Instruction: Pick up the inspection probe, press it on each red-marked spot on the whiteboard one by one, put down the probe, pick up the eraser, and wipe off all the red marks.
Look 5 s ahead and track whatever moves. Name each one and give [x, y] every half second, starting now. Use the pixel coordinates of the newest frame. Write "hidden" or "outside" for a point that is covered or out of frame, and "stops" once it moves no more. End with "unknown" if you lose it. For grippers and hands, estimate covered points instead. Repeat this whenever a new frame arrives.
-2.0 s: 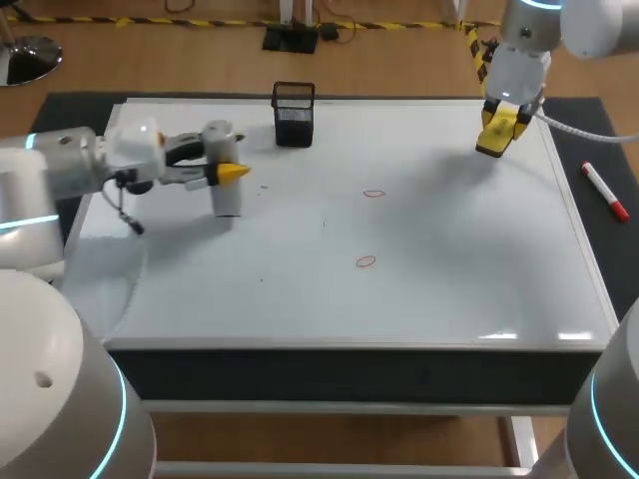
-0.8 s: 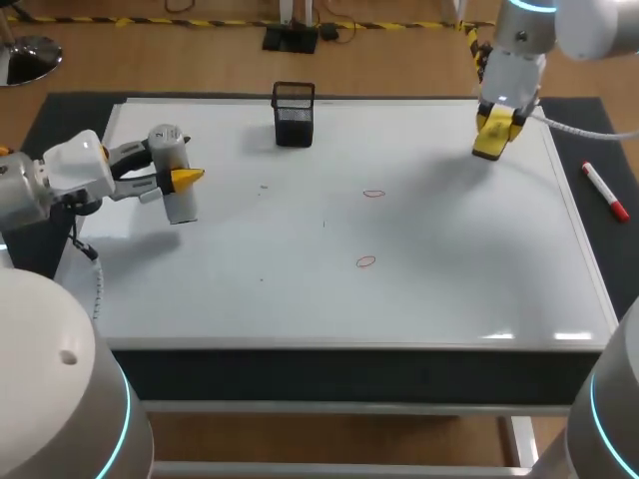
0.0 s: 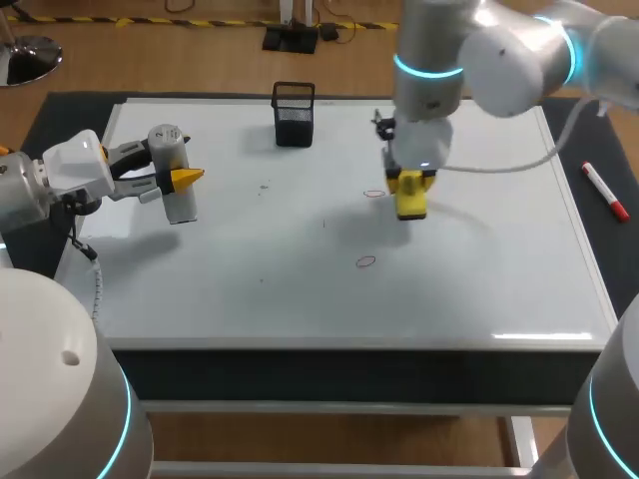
yellow whiteboard eraser: [410, 193] [373, 187] [368, 183] [368, 185] [378, 185] [391, 184] [392, 182] [373, 178] [361, 188] [371, 187] [384, 184]
robot's right gripper: [409, 188] [372, 183] [364, 180] [368, 183] [375, 184] [392, 182] [398, 176] [374, 173] [361, 184] [371, 184] [385, 181]

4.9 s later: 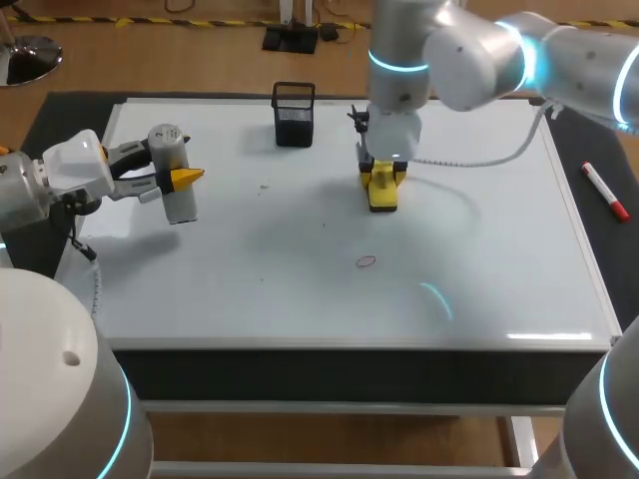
gray cylindrical inspection probe: [174, 174] [174, 174] [174, 174] [174, 174] [174, 174] [174, 174] [221, 179] [269, 184] [328, 193] [360, 208] [368, 216]
yellow whiteboard eraser: [381, 185] [394, 182] [417, 163] [439, 145] [461, 129] [482, 124] stops
robot's left gripper: [186, 154] [186, 154] [186, 154] [186, 154] [186, 154] [186, 154] [190, 154] [269, 160] [351, 177] [378, 194] [387, 203]
robot's right gripper: [382, 182] [395, 179] [404, 169] [420, 150] [467, 125] [484, 122] stops

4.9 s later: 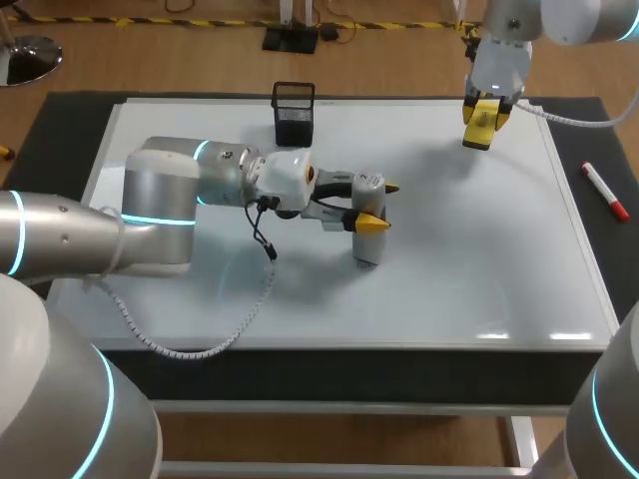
gray cylindrical inspection probe: [368, 217] [368, 215] [368, 214] [367, 213] [295, 187] [232, 168] [212, 172] stops
yellow whiteboard eraser: [482, 124] [482, 124] [482, 124] [482, 124] [482, 124] [482, 124] [479, 126] [462, 142] [447, 166] [432, 191] [412, 216]
robot's left gripper: [387, 203] [387, 201] [388, 202] [386, 198] [317, 158] [241, 146] [224, 152] stops
robot's right gripper: [484, 122] [484, 122] [484, 122] [484, 122] [484, 122] [484, 122] [484, 122] [458, 143] [433, 185] [421, 200] [415, 210]

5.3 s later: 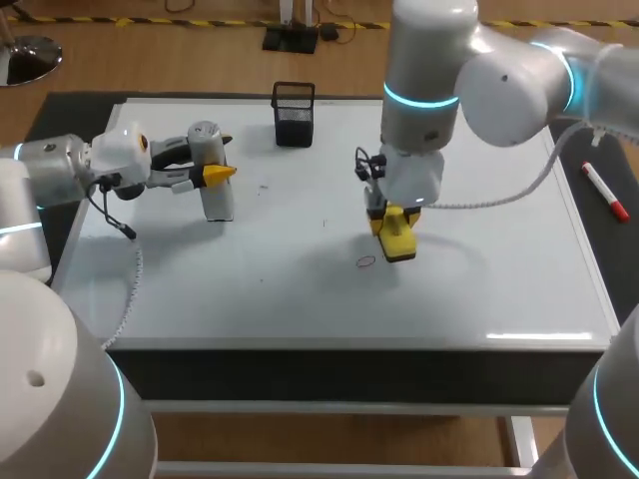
yellow whiteboard eraser: [395, 233] [369, 257] [378, 255] [387, 253] [396, 251] [411, 229] [426, 207] [431, 199] [421, 189] [395, 154] [389, 140]
robot's right gripper: [393, 228] [366, 251] [356, 257] [369, 254] [396, 247] [410, 240] [425, 203] [431, 194] [421, 184] [392, 149] [386, 128]

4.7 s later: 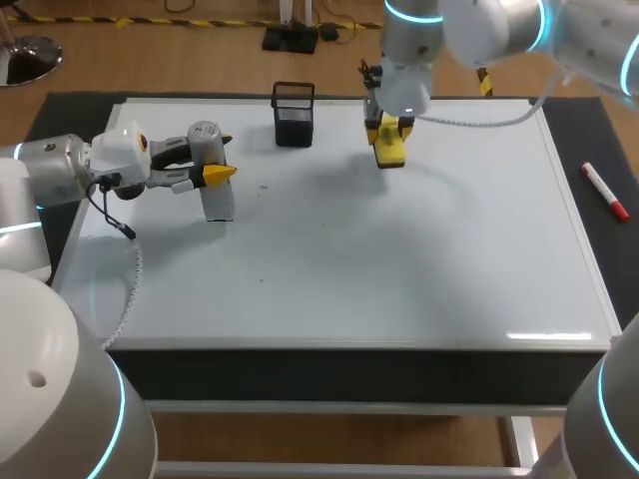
gray cylindrical inspection probe: [212, 172] [212, 172] [212, 172] [212, 172] [212, 172] [212, 172] [212, 172] [212, 172] [212, 172] [211, 169] [212, 143]
robot's left gripper: [224, 152] [224, 152] [224, 152] [224, 152] [224, 152] [224, 152] [224, 152] [224, 152] [224, 152] [224, 152] [222, 126]
robot's right gripper: [388, 139] [387, 125] [394, 129] [392, 131] [391, 134] [392, 132] [416, 114] [452, 92] [477, 63] [485, 56] [485, 56]

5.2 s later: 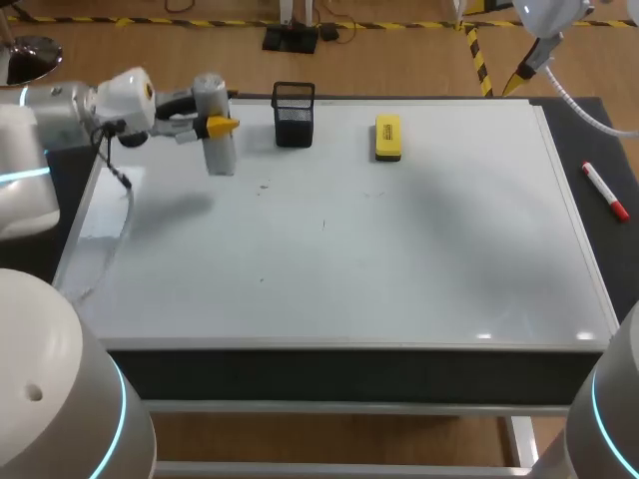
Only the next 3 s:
gray cylindrical inspection probe: [215, 125] [246, 64] [264, 50] [278, 52] [290, 56] [291, 69] [291, 83]
robot's left gripper: [228, 105] [262, 40] [288, 16] [302, 22] [303, 36] [305, 51] [305, 64]

